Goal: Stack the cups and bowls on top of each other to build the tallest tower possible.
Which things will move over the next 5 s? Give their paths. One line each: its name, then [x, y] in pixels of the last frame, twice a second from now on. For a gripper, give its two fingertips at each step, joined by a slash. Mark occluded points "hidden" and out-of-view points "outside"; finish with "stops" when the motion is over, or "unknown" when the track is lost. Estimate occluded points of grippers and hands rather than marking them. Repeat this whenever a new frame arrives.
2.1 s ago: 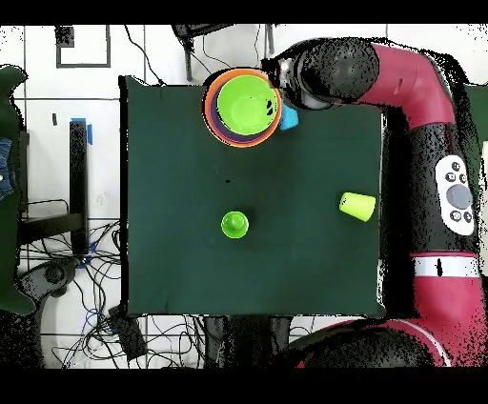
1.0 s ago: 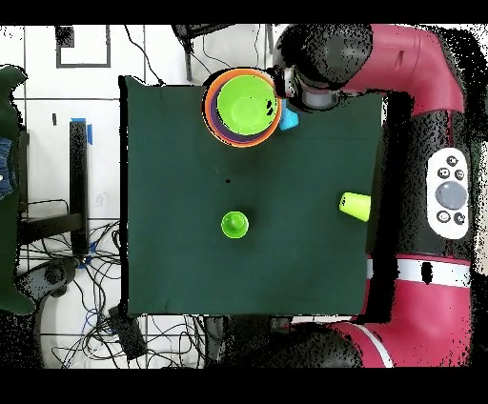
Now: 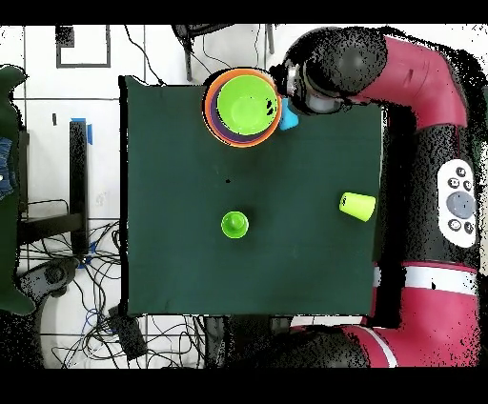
gripper: [290, 88]/[308, 91] [295, 96]/[311, 101] [308, 116]/[322, 122] [296, 119]/[309, 125] [267, 107]/[282, 112] [219, 94]/[235, 99] [204, 99]/[220, 105] [215, 103]/[231, 109] [226, 117]/[242, 123] [242, 139]/[258, 145] [237, 159]/[252, 165]

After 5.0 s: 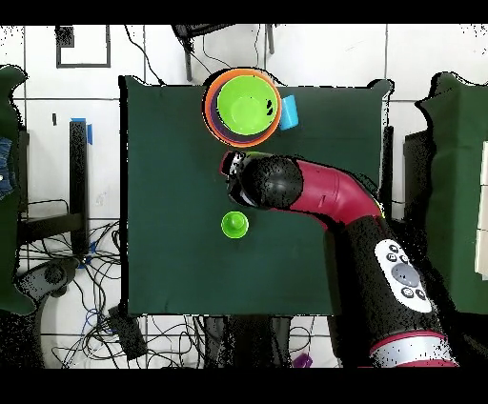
gripper: [237, 160]/[252, 166] [230, 178]/[245, 183] [231, 187]/[245, 193] [224, 198]/[238, 203] [220, 204]/[233, 210] [220, 200]/[234, 205] [220, 194]/[235, 200] [214, 194]/[229, 200] [211, 201]/[226, 207] [216, 210]/[230, 215] [216, 227]/[230, 231]

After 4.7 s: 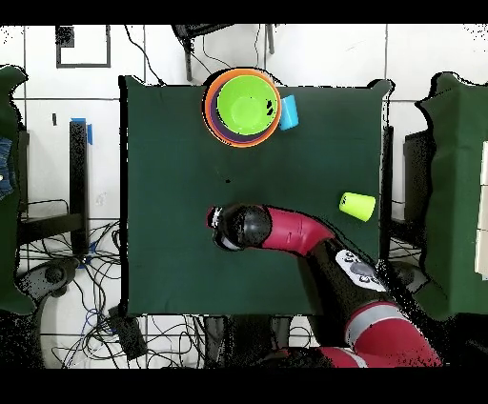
green cup: hidden hidden hidden hidden hidden [261, 170] [271, 119] [278, 87] hidden hidden hidden
gripper: [217, 220]/[231, 224] [220, 234]/[225, 235] [225, 233]/[226, 233] [227, 231]/[228, 231] [239, 205]/[239, 205] [249, 161]/[249, 161] [257, 102]/[257, 102] [262, 68]/[262, 68] [259, 71]/[259, 71] [255, 74]/[255, 74] [251, 83]/[251, 83]

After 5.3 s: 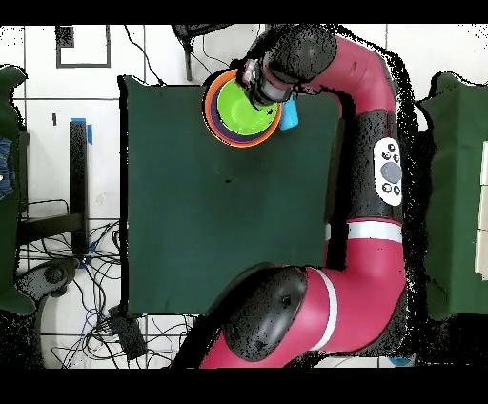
green cup: [266, 98] [263, 119] [264, 140] [264, 150] [260, 150] [252, 145] [249, 135] [252, 126] hidden hidden [258, 118]
green bowl: [247, 105] [248, 107] [252, 117] [257, 128] [255, 129] [251, 123] [251, 116] [252, 111] stops
purple bowl: [242, 110] [242, 110] [247, 114] [252, 121] [252, 122] [250, 117] [252, 111] [252, 107] stops
orange bowl: [243, 107] [243, 107] [247, 114] [253, 122] [252, 123] [251, 117] [252, 110] [253, 106] stops
gripper: [251, 89]/[251, 89] [249, 111]/[249, 111] [250, 142]/[250, 142] [254, 146]/[254, 146] [247, 146]/[247, 146] [237, 142]/[237, 142] [235, 132]/[236, 132] [231, 122]/[245, 127] [232, 123]/[246, 128] [235, 121]/[250, 126] [245, 119]/[263, 124]

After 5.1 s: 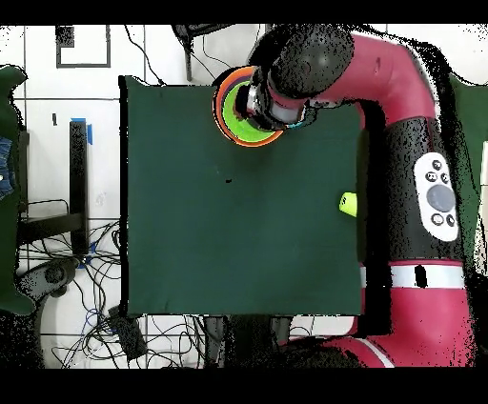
gripper: [249, 116]/[267, 121] [286, 98]/[305, 102] [339, 101]/[356, 100] [338, 107]/[353, 105] [324, 117]/[338, 116] [321, 120]/[334, 119] [325, 117]/[339, 116] [336, 114]/[350, 114] [360, 109]/[374, 109] [376, 115]/[390, 116] [371, 112]/[385, 114]

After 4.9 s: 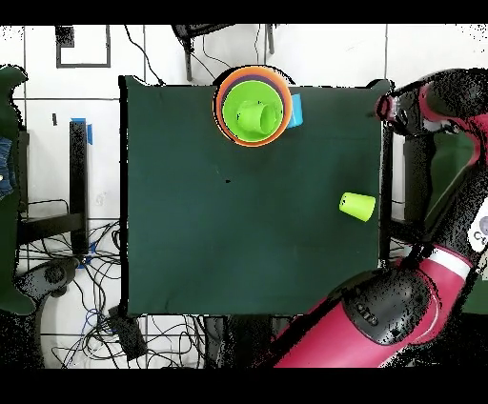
gripper: [373, 114]/[387, 115] [358, 105]/[371, 106] [341, 97]/[354, 99] [329, 93]/[341, 95] [323, 89]/[336, 90] [320, 82]/[332, 84] [315, 78]/[328, 80] [294, 75]/[306, 76] [274, 67]/[287, 68] stops

